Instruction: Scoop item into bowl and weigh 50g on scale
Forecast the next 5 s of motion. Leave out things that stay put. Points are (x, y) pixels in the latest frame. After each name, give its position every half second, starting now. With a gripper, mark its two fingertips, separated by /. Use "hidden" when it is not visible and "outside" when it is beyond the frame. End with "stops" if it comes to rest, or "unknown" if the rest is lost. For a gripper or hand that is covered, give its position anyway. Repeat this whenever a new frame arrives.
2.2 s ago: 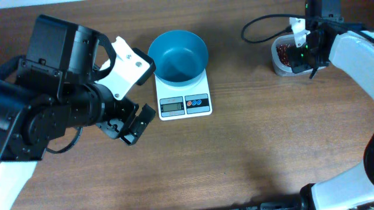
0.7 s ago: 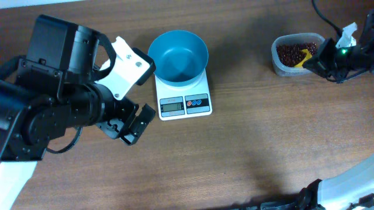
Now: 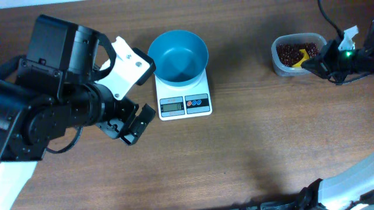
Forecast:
yellow measuring scoop: (305, 59) (304, 59) (310, 60) (313, 58) (320, 55) (331, 59) (321, 57) (300, 50) (278, 43) (248, 47) (221, 42)
robot's right gripper: (302, 65)/(302, 65) (300, 64)/(300, 64) (302, 65)/(302, 65) (314, 62)/(314, 62) (319, 62)/(319, 62) (333, 65)/(333, 65) (330, 64)/(330, 64) (335, 54)/(334, 54) (289, 49)/(289, 49) (254, 55)/(254, 55) (229, 50)/(229, 50)

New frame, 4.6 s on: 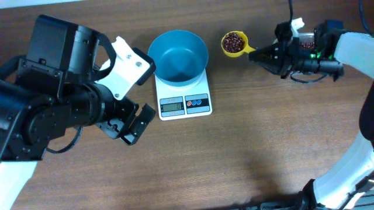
yellow measuring scoop: (242, 48) (216, 40) (202, 41) (196, 35) (195, 28) (196, 27) (196, 27) (195, 28) (192, 29) stops
robot's right gripper: (249, 55)/(249, 55) (225, 48)/(225, 48) (206, 48)/(206, 48) (205, 46)/(205, 46) (204, 39)/(204, 39) (205, 37)/(205, 37) (205, 38)/(205, 38) (202, 39)/(202, 39) stops

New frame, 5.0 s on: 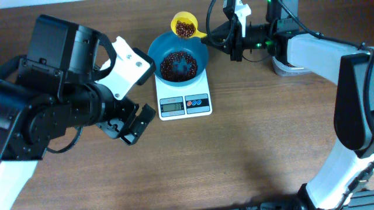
robot's right gripper: (202, 38)/(202, 38) (202, 38)/(202, 38) (202, 38)/(202, 38) (202, 38)/(202, 38) (202, 38)/(202, 38) (202, 39)/(202, 39) (203, 40)/(203, 40) (202, 39)/(202, 39) (202, 39)/(202, 39) (202, 38)/(202, 38) (202, 31)/(202, 31)

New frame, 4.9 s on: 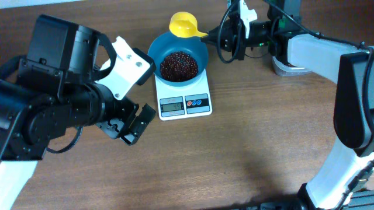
yellow measuring scoop: (191, 29) hidden hidden (300, 31) (297, 54) (294, 54) (297, 44) (244, 13) (187, 22) (188, 27) hidden
robot's right gripper: (202, 37)/(202, 37) outside outside (302, 55)/(302, 55) (296, 64)/(296, 64) (290, 64)/(290, 64) (305, 53)/(305, 53) (240, 23)/(240, 23) (198, 32)/(198, 32) (200, 35)/(200, 35) outside

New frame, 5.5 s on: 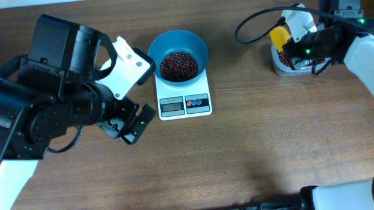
yellow measuring scoop: (285, 41) (299, 45) (295, 47) (297, 50) (296, 51) (291, 51) (296, 49) (300, 47) (300, 46) (242, 17) (202, 18)
robot's right gripper: (288, 51)/(288, 51) (303, 57)/(303, 56) (296, 60)/(296, 60) (301, 58)/(301, 58) (294, 59)/(294, 59) (293, 60)/(293, 60) (299, 56)/(299, 56) (302, 55)/(302, 55) (304, 55)/(304, 55) (260, 20)/(260, 20) (204, 31)/(204, 31)

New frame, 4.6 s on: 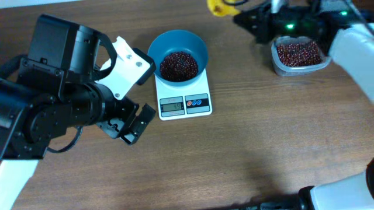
yellow measuring scoop: (228, 9) (196, 20) (196, 20) (192, 19) (195, 13) (325, 2) (308, 47) (292, 85) (284, 94) (285, 105) (286, 111)
robot's right gripper: (234, 19)/(234, 19) (204, 31)/(205, 31) (204, 31)/(205, 31) (203, 30)/(203, 30) (205, 23)/(205, 22) (323, 13)/(323, 13) (297, 75)/(297, 75) (290, 87)/(291, 88) (281, 101)/(282, 102) (278, 103)/(302, 124) (320, 31)/(336, 42)

